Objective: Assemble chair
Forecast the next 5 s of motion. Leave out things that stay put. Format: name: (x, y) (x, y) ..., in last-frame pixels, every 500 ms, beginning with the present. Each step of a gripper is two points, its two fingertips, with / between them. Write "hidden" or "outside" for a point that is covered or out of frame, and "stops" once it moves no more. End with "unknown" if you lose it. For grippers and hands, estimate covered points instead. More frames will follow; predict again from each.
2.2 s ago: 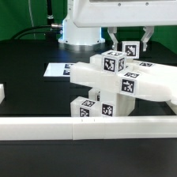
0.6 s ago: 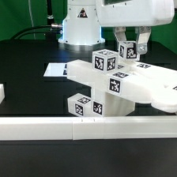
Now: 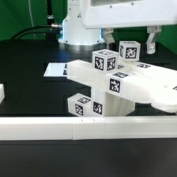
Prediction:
white cube nut with markers: (130, 51) (130, 51) (129, 52) (129, 52) (131, 52) (133, 52) (135, 52) (137, 52) stops
white chair assembly: (121, 84) (121, 84) (121, 84) (121, 85) (122, 85) (124, 85) (125, 84) stops
gripper: (114, 52)/(145, 53) (112, 50)/(148, 50) (113, 53)/(141, 51) (120, 52)/(136, 52) (123, 52)/(138, 53) (126, 53)/(138, 53) (133, 53)/(137, 53) (127, 53)/(146, 52) (126, 51)/(159, 51) (122, 53)/(160, 51) (129, 53)/(145, 52)

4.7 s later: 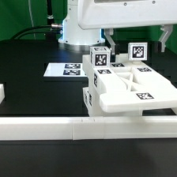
white cube nut with markers: (137, 52) (137, 52) (132, 53) (136, 54) (139, 55) (139, 55) (139, 55) (139, 55) (139, 55) (140, 55) (143, 56)
white chair assembly: (126, 84) (126, 84) (116, 84) (113, 83) (111, 81) (111, 81) (111, 81) (111, 81) (111, 81) (112, 81) (116, 82)
gripper: (119, 54)/(155, 52) (129, 53)/(145, 52) (125, 54)/(140, 54) (128, 54)/(138, 54) (134, 55)/(138, 55) (128, 53)/(150, 53) (124, 54)/(157, 53) (126, 54)/(164, 53) (123, 57)/(155, 55) (131, 56)/(147, 56) (136, 57)/(151, 56)

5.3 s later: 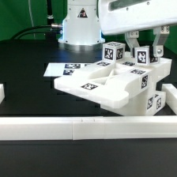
white cube nut with markers: (146, 56) (152, 57) (155, 58) (154, 58) (154, 65) (156, 76) stops
white chair assembly: (119, 82) (124, 83) (125, 83) (124, 84) (127, 96) (132, 112) stops
gripper: (140, 57)/(153, 56) (151, 58)/(157, 57) (149, 58)/(159, 58) (144, 57)/(170, 57) (139, 55)/(175, 54) (125, 56)/(164, 53) (124, 44)/(164, 39) (118, 40)/(159, 36) (112, 38)/(150, 35) (111, 44)/(148, 41) (108, 50)/(145, 47)

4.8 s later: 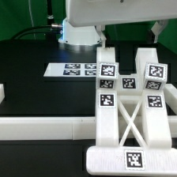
white cube nut with markers: (155, 76) (155, 76) (152, 69) (149, 62) (147, 59) (147, 59) (147, 59) (147, 59) (147, 59) (147, 59) (146, 59)
white chair assembly: (132, 113) (132, 113) (133, 103) (133, 93) (133, 88) (133, 88) (133, 88) (133, 88) (133, 88) (133, 88) (131, 89)
gripper: (109, 46)/(146, 42) (106, 51)/(143, 48) (108, 52)/(143, 49) (110, 60)/(143, 57) (112, 49)/(146, 45) (113, 34)/(149, 30) (133, 44)/(168, 38) (136, 52)/(169, 45) (133, 58)/(164, 51) (139, 60)/(153, 57) (137, 60)/(152, 57)

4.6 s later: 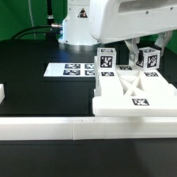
white cube nut with markers: (147, 59) (145, 59) (143, 59) (142, 60) (141, 60) (141, 60) (141, 60) (141, 60) (141, 60) (141, 60) (140, 61)
white chair assembly: (133, 88) (131, 89) (128, 89) (122, 87) (114, 83) (112, 82) (112, 82) (112, 82) (112, 82) (112, 83) (115, 82)
gripper: (139, 60)/(153, 57) (136, 59)/(152, 58) (135, 58)/(152, 60) (132, 56)/(146, 60) (138, 56)/(146, 60) (132, 54)/(156, 62) (128, 55)/(164, 59) (126, 57)/(165, 56) (121, 60)/(156, 57) (131, 59)/(147, 58) (134, 60)/(150, 61)

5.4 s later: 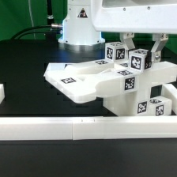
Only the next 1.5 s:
white cube nut with markers: (140, 61) (145, 61) (145, 62) (144, 63)
white chair assembly: (116, 82) (125, 81) (128, 81) (129, 81)
gripper: (136, 60)/(150, 61) (143, 59)/(152, 61) (148, 61)/(150, 63) (150, 61)/(144, 65)

